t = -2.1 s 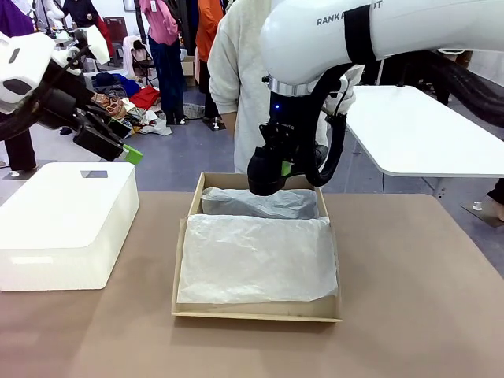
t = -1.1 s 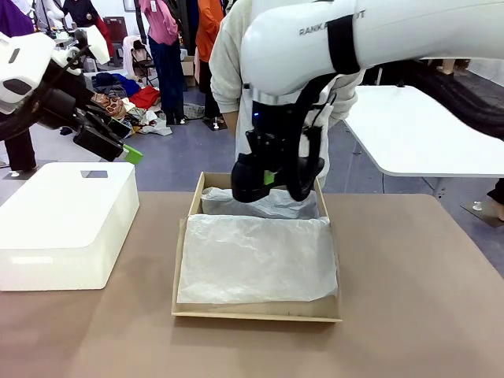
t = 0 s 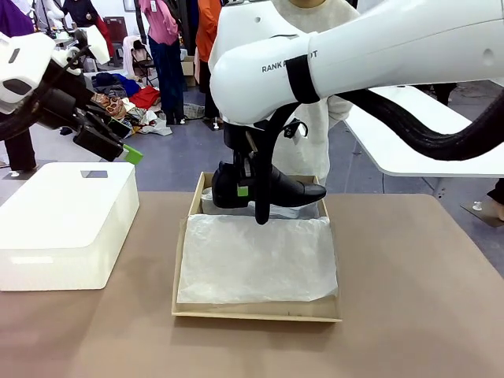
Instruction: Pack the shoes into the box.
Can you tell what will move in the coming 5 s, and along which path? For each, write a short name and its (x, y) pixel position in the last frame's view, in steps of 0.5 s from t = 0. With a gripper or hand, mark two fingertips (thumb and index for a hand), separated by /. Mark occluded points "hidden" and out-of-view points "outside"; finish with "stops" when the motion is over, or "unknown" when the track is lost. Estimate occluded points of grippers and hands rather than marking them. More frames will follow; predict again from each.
black leather shoe: (265, 187) (262, 191) (258, 194) (254, 198) (250, 202) (252, 206) (254, 214) (254, 218) stops
robot's right gripper: (243, 194)/(243, 193) (241, 197)/(241, 196) (240, 201)/(240, 200) (233, 202)/(233, 201) (225, 209)/(225, 208) (229, 215)/(229, 214) (228, 214)/(229, 204) (234, 198)/(237, 177) (237, 191)/(240, 167) (244, 188)/(242, 164) (316, 177)/(285, 161)

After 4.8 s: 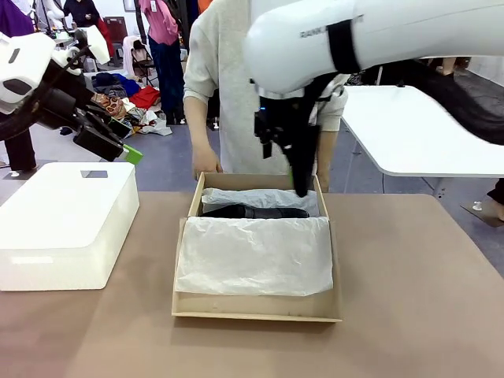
white tissue paper: (255, 256) (255, 256) (255, 256) (256, 256) (256, 257) (256, 255) (255, 254) (257, 223) (258, 199) (258, 206) (258, 206)
hand on the left: (221, 171)/(214, 180) (233, 165)/(226, 180) (242, 203)/(235, 211) (245, 208)/(239, 217) (248, 213)/(242, 223) (246, 209)/(237, 217) (254, 269)/(241, 297) (258, 213)/(250, 232) (258, 172)/(252, 183) (240, 184)/(228, 194) (247, 170)/(235, 180)
hand on the right: (316, 193)/(321, 202) (316, 194)/(321, 202) (312, 189)/(317, 198) (310, 185)/(316, 194) (309, 180)/(315, 191) (310, 178)/(317, 190) (310, 175)/(317, 188) (292, 176)/(299, 186) (279, 176)/(284, 185) (275, 171)/(282, 193) (273, 160)/(287, 183)
robot's right gripper: (285, 179)/(265, 158) (356, 181)/(315, 174) (364, 184)/(322, 179) (362, 181)/(320, 177) (379, 165)/(340, 168) (373, 172)/(349, 173) (370, 175)/(363, 177) (367, 173)/(367, 173) (368, 174)/(367, 174) (369, 175)/(368, 175) (372, 180)/(372, 180)

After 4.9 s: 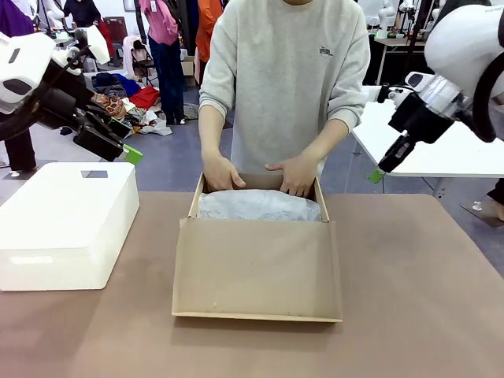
hand on the left: (244, 185)/(232, 195) (257, 109)/(251, 117) (218, 169)/(212, 175) outside outside outside outside outside outside outside outside
hand on the right: (265, 167)/(281, 195) (302, 131)/(310, 137) (328, 191)/(334, 195) outside outside outside outside outside outside outside outside
robot's right gripper: (373, 180)/(373, 180) (368, 189)/(368, 189) (373, 204)/(373, 204) (373, 203)/(373, 204) (372, 218)/(372, 218) (366, 235)/(366, 235) (354, 242)/(354, 242) (349, 252)/(349, 252) (342, 258)/(343, 258) (339, 265)/(339, 265) (334, 271)/(334, 271)

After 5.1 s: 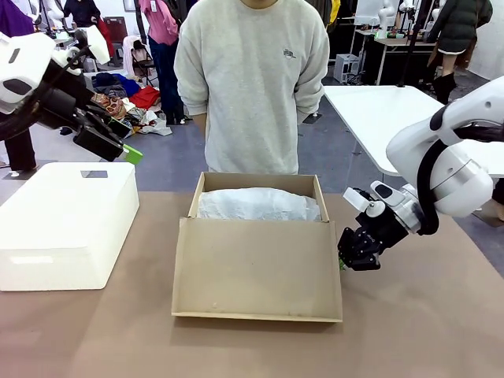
cardboard shoebox with hinged lid: (258, 250) (257, 249) (255, 244) (255, 226) (255, 206) (257, 194) (257, 211) (257, 215) stops
robot's left gripper: (139, 159)/(127, 134) (139, 159)/(127, 134) (139, 159)/(127, 134) (139, 159)/(127, 134) (139, 159)/(127, 134) (139, 159)/(127, 134) (139, 159)/(127, 134) (139, 159)/(127, 134) (139, 159)/(127, 134) (139, 159)/(127, 134) (158, 158)/(142, 139)
robot's right gripper: (332, 272)/(332, 272) (325, 278)/(325, 278) (322, 269)/(322, 269) (321, 241)/(321, 241) (323, 227)/(323, 227) (321, 209)/(321, 209) (320, 196)/(320, 196) (320, 193)/(320, 193) (320, 195)/(320, 195) (321, 193)/(321, 193) (333, 174)/(333, 178)

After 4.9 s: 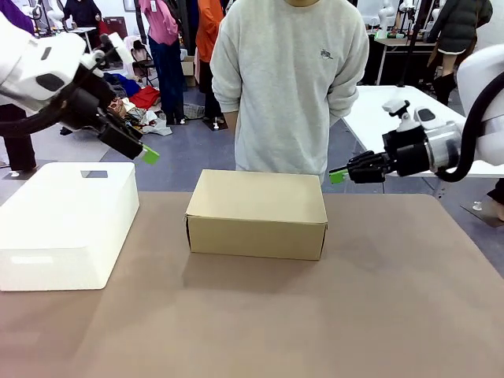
robot's left gripper: (154, 160)/(139, 139) (167, 154)/(147, 137) (182, 158)/(166, 146) (198, 157)/(193, 154) (201, 157)/(201, 157) (201, 157)/(201, 157) (217, 152)/(217, 152) (232, 151)/(232, 151) (243, 156)/(243, 156) (251, 165)/(251, 165) (256, 180)/(256, 180)
robot's right gripper: (330, 176)/(330, 179) (345, 172)/(343, 182) (362, 165)/(356, 184) (372, 159)/(364, 180) (378, 158)/(369, 182) (378, 159)/(370, 182) (383, 145)/(371, 171) (377, 134)/(361, 159) stops

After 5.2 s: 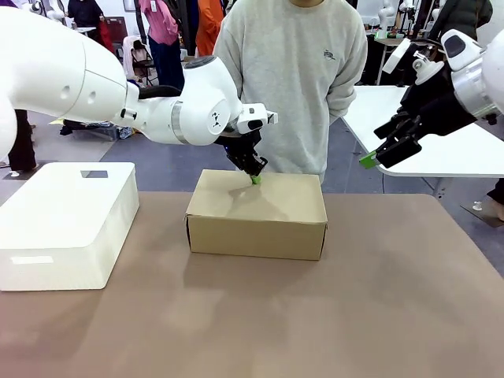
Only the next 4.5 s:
robot's left gripper: (256, 181)/(256, 181) (253, 167)/(253, 167) (250, 155)/(250, 155) (252, 156)/(251, 155) (252, 155)/(252, 155) (233, 159)/(227, 154) (209, 171)/(193, 154) (176, 174)/(155, 151) (159, 174)/(137, 151) (160, 171)/(137, 150)

